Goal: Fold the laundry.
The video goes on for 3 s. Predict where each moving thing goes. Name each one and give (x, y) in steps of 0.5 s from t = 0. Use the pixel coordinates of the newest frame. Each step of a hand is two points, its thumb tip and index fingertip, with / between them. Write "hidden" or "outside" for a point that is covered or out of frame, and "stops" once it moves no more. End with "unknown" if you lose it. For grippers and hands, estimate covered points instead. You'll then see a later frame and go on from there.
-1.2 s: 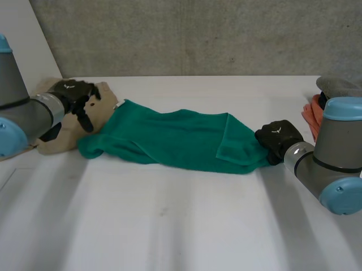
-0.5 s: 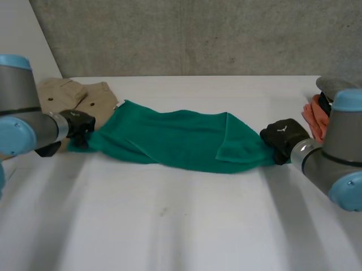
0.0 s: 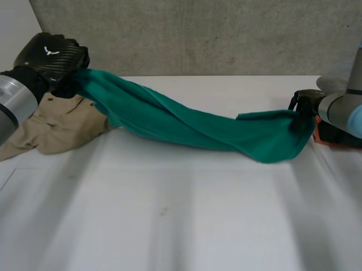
green towel: (192, 123) (184, 125) (186, 108) (186, 115) (194, 126) (193, 87) (196, 116)
left robot hand: (76, 90)/(84, 75) (107, 68)/(113, 55) (127, 20)/(132, 13) (113, 20)/(119, 12) (99, 70)/(105, 58) (80, 64)/(84, 50) (77, 125)/(85, 112)
right robot hand: (295, 129)/(290, 110) (289, 154)/(280, 117) (261, 182)/(252, 154) (262, 157)/(257, 143) (297, 115)/(289, 101) (307, 76)/(299, 61) (303, 135)/(292, 122)

